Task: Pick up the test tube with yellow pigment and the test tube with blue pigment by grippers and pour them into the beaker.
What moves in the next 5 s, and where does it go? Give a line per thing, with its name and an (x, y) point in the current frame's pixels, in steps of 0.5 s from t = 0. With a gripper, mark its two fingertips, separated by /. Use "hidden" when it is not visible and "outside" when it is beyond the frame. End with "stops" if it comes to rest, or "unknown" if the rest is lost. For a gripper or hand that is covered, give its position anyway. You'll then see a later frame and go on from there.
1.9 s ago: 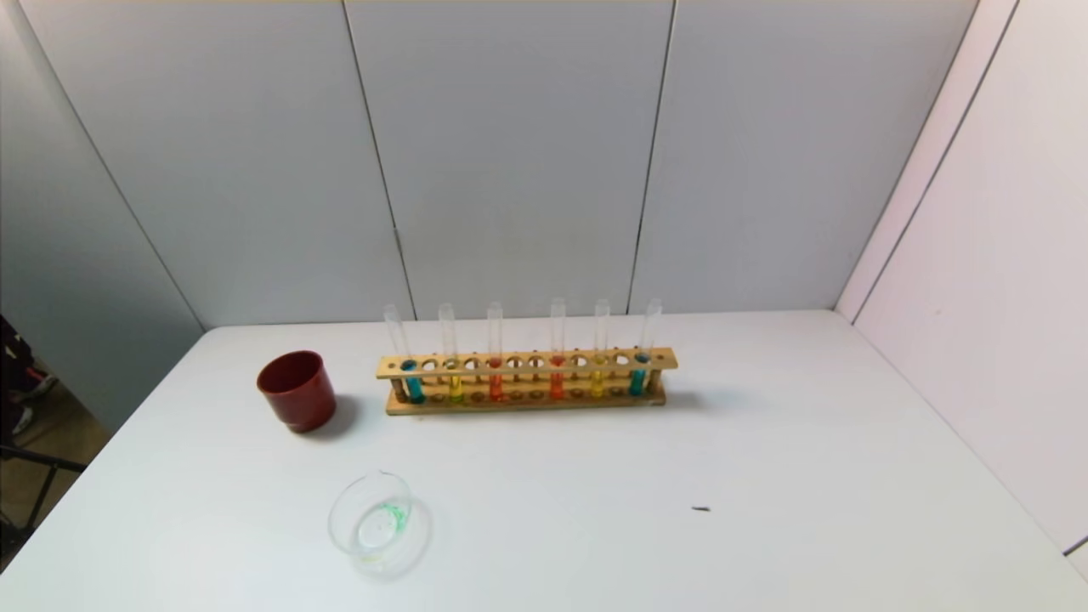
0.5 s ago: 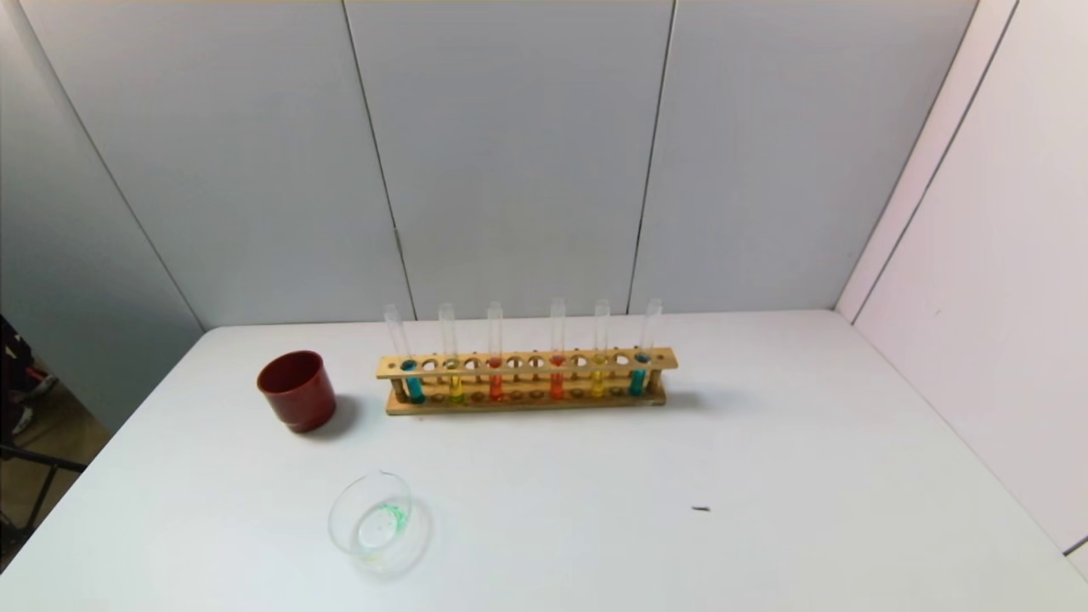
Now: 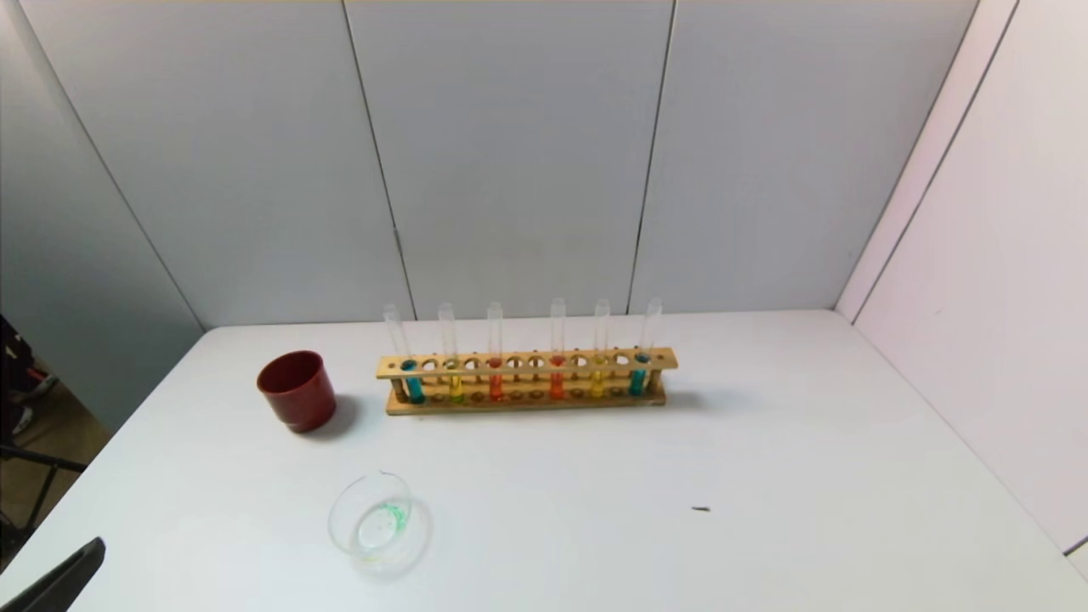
robot's left gripper: outside/(89, 563) (106, 385)/(210, 404) (242, 344)/(327, 360) (308, 322)/(383, 328) (333, 325)/(403, 330) (356, 331)/(422, 333) (364, 327)/(428, 328) (395, 330)/(421, 331) (405, 330)/(416, 330) (405, 323)/(416, 323) (402, 307)/(413, 308)

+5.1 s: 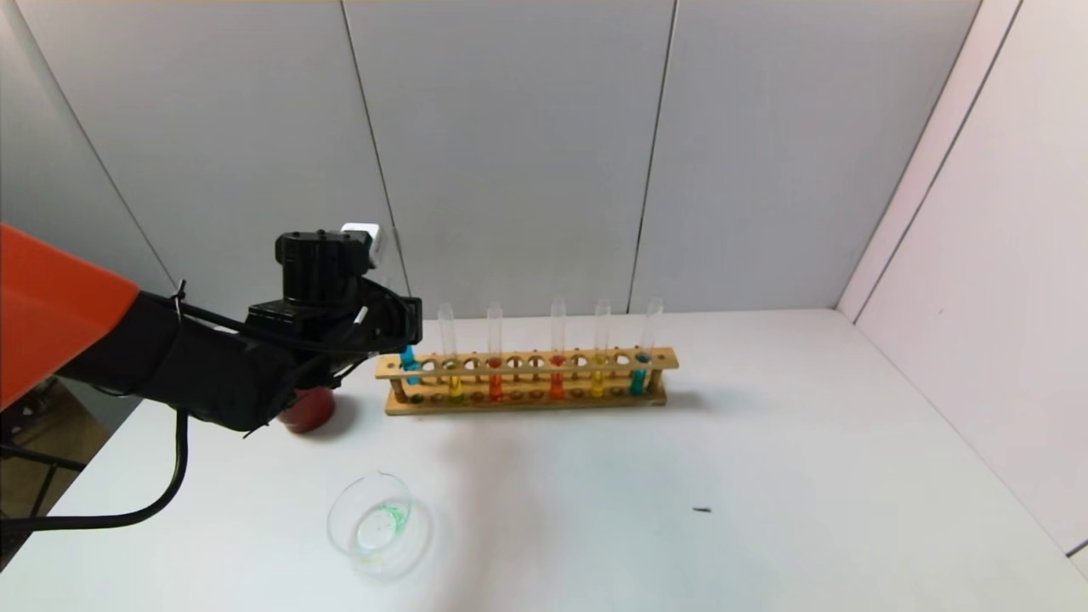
test tube with blue liquid: (401, 330) (393, 299) (365, 270) (261, 317) (139, 403) (134, 458) (149, 487) (203, 505) (243, 517) (266, 533) (262, 553)
robot's left gripper: (401, 304)/(412, 305) (392, 273)/(403, 274) (361, 244)/(374, 245) (272, 271)/(288, 272) (148, 363)/(167, 366) (148, 417)/(166, 423) (177, 443)/(192, 452) (242, 466)/(254, 476) (287, 476)/(296, 487) (306, 496)/(313, 509) (311, 521)/(316, 536)

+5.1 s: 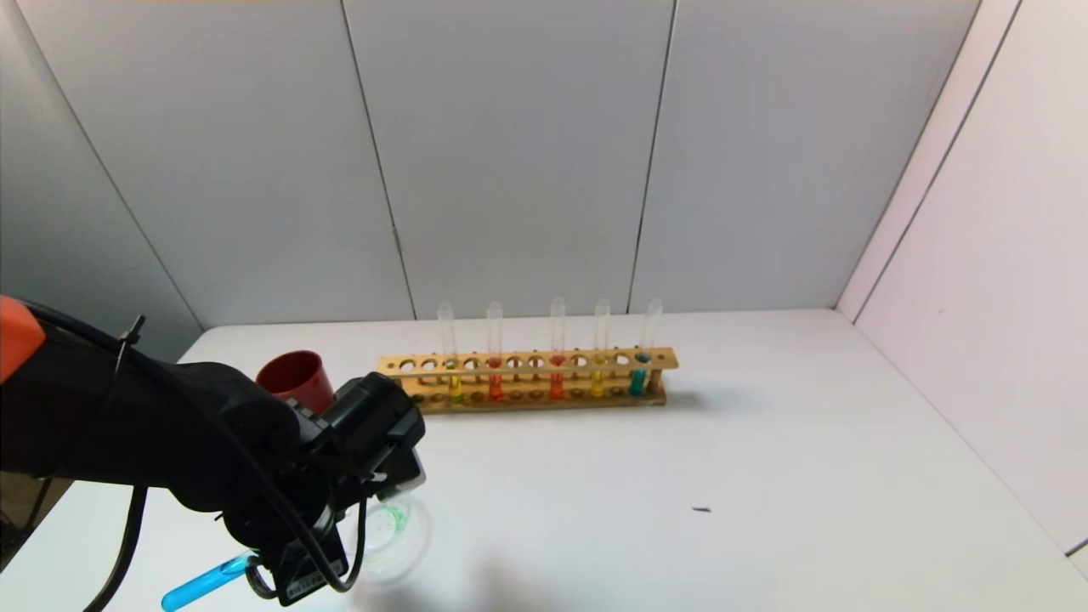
test tube with blue liquid: (262, 556) (259, 561) (256, 557) (257, 552) (257, 545) (254, 537) (250, 530) (249, 525) (254, 524) (258, 524) (251, 518)
robot's left gripper: (307, 525)/(312, 541) (303, 533)/(307, 549) (297, 536)/(299, 552) (301, 530)/(303, 546) (301, 530)/(303, 547) (303, 525)/(304, 542) (294, 517)/(294, 533) (288, 518)/(287, 535) (295, 521)/(294, 537) (297, 523)/(295, 540) (297, 513)/(296, 530)

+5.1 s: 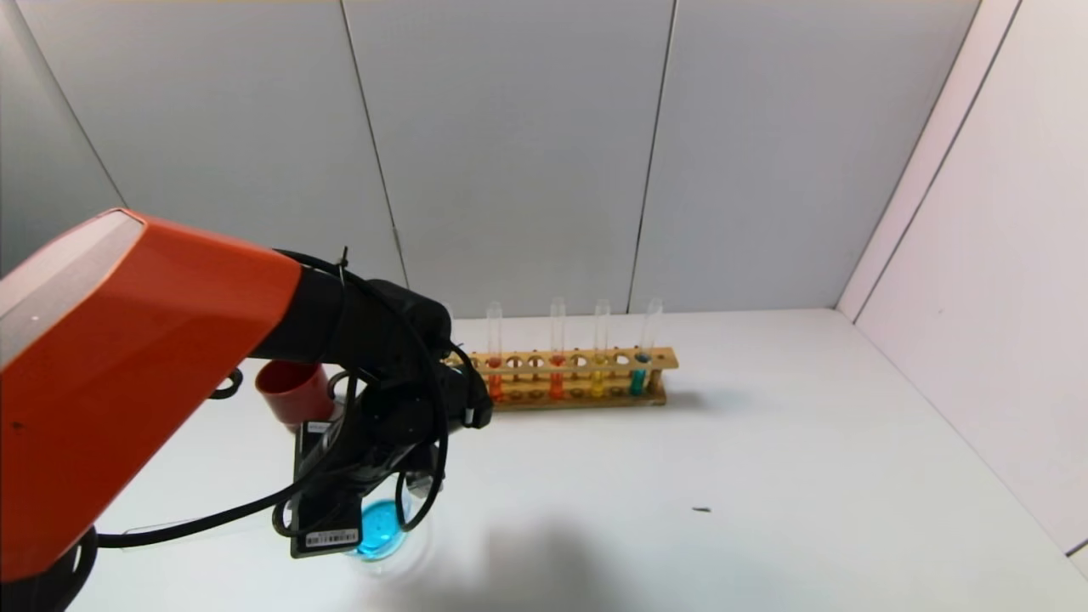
test tube with blue liquid: (250, 517) (220, 487) (208, 452) (234, 397) (250, 345) (275, 307) (286, 302) (292, 315) (298, 333) (301, 352) (301, 359)
robot's left gripper: (296, 510)/(295, 526) (256, 476)/(260, 493) (255, 417)/(266, 428) (259, 359)/(274, 365) (264, 307)/(278, 310) (282, 277)/(295, 279) (291, 275)/(304, 276) (298, 287)/(310, 288) (305, 306)/(317, 307) (300, 318)/(319, 320) (269, 309)/(337, 314)

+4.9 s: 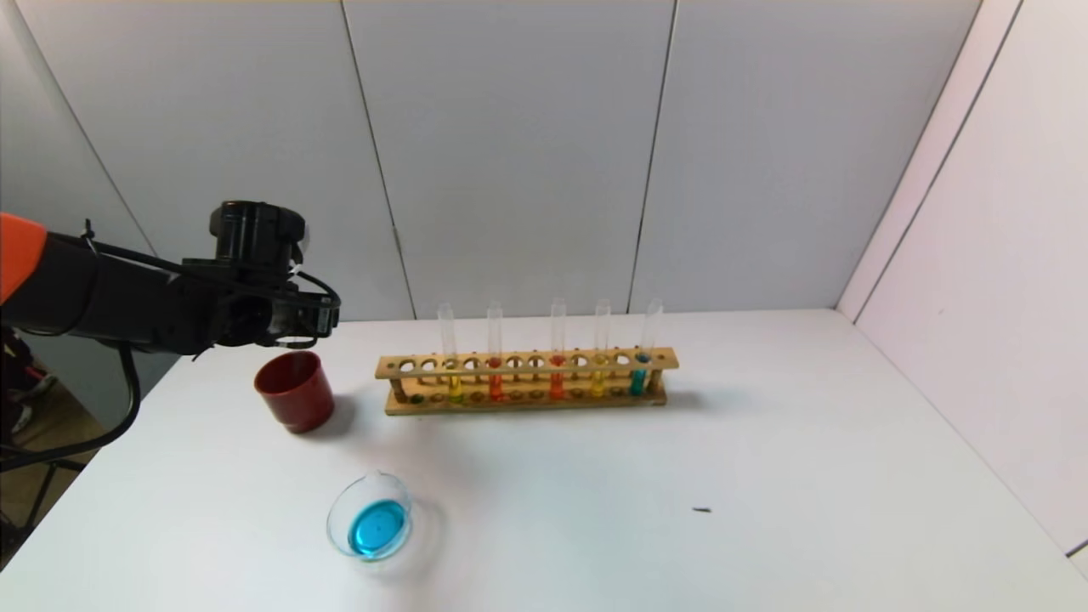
robot's left gripper: (273, 312)/(335, 316) (249, 298)/(336, 302) (250, 313)/(344, 313) (313, 336)/(404, 330) (363, 333)/(446, 329) (390, 341)/(467, 338) (413, 337)/(484, 337) (418, 332)/(487, 331) (421, 329)/(479, 328) (445, 330)/(456, 329) (446, 324)/(457, 324)

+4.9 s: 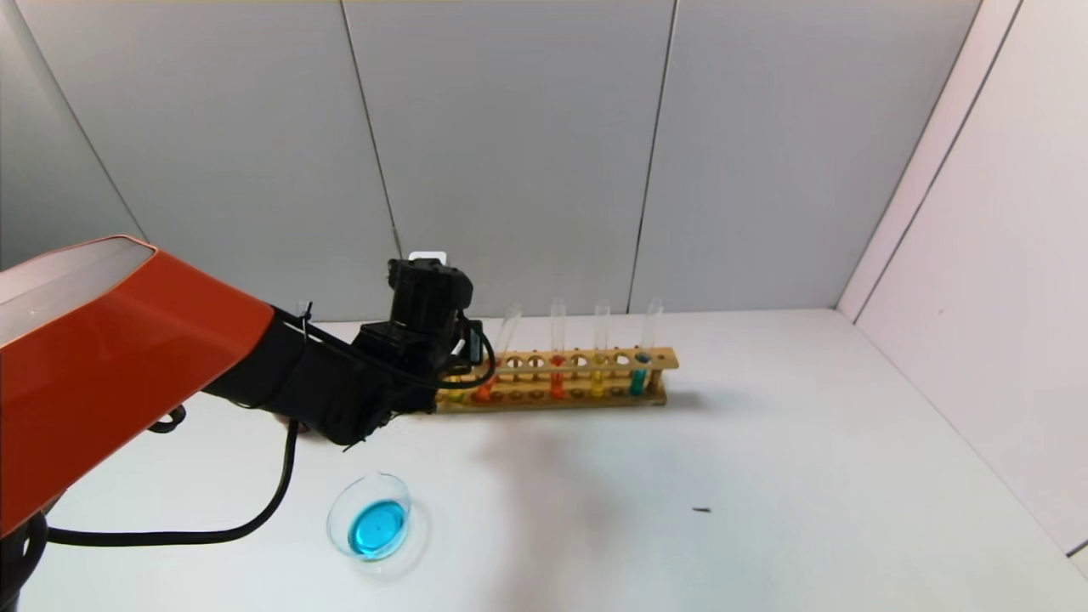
test tube with yellow liquid: (454, 354) (450, 333) (444, 308) (427, 271) (353, 266) (237, 329) (201, 411) (228, 432) (250, 452) (257, 472) (265, 491)
robot's left gripper: (446, 329)/(457, 329) (442, 308)/(453, 308) (438, 284)/(450, 284) (428, 247)/(440, 248) (352, 235)/(368, 236) (228, 287)/(246, 289) (210, 373)/(227, 377) (243, 395)/(257, 402) (290, 416)/(300, 427) (317, 442)/(326, 453) (318, 460)/(325, 473)

